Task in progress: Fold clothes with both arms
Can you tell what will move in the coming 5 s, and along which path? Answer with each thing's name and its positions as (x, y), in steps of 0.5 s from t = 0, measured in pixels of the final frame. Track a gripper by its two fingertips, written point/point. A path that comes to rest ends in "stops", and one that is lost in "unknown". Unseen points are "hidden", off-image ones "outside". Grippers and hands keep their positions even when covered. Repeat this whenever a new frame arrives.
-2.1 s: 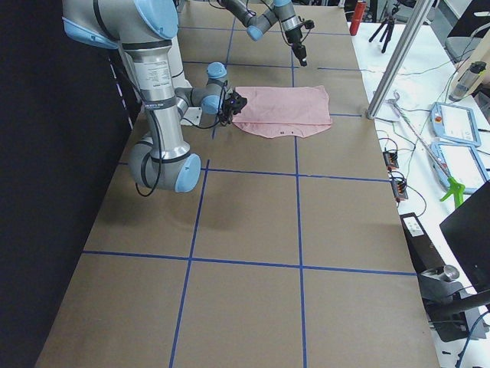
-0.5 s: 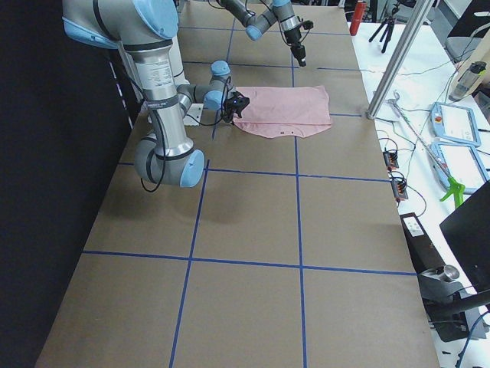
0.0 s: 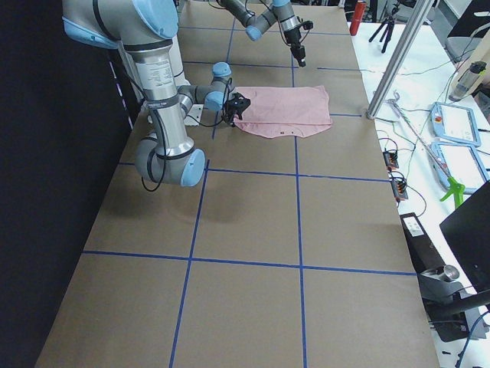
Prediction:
robot's left gripper: (303, 67)/(305, 67) (302, 66)/(304, 67) (297, 65)/(300, 65) (267, 70)/(269, 71) (243, 82)/(246, 84) (238, 85)/(241, 88) (236, 87)/(240, 90) (236, 87)/(239, 90) stops
robot's right gripper: (241, 120)/(234, 126) (238, 123)/(237, 124) (239, 119)/(239, 120) stops

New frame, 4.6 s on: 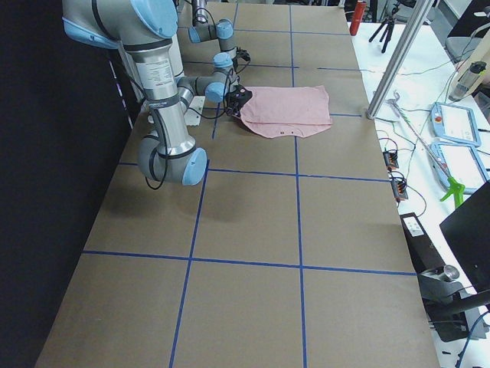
pink shirt: (284, 110) (283, 110) (281, 110) (282, 110) (287, 110) (292, 110) (297, 110) stops
robot's left gripper: (236, 89)/(237, 90) (235, 86)/(235, 86) (233, 78)/(233, 78) (250, 70)/(250, 70) (285, 70)/(285, 70) (299, 76)/(299, 76) (314, 80)/(314, 80) (320, 74)/(323, 78) (316, 53)/(317, 59) (310, 17)/(306, 23) outside
robot's right gripper: (239, 117)/(239, 117) (239, 116)/(239, 116) (237, 112)/(237, 112) (246, 101)/(246, 101) (284, 97)/(284, 97) (303, 105)/(303, 105) (317, 118)/(317, 118) (337, 116)/(330, 128) (347, 130)/(341, 146) (354, 172)/(352, 193) (341, 210)/(345, 236)

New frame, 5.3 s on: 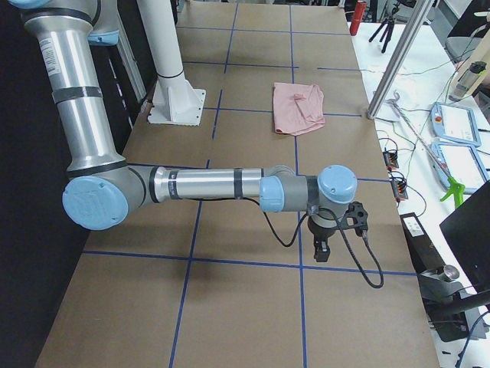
robot's right gripper: (315, 228)/(319, 255) (299, 233)/(301, 260) (293, 234)/(295, 262) (288, 233)/(290, 260) (280, 231)/(283, 257) (276, 224)/(278, 250) stops

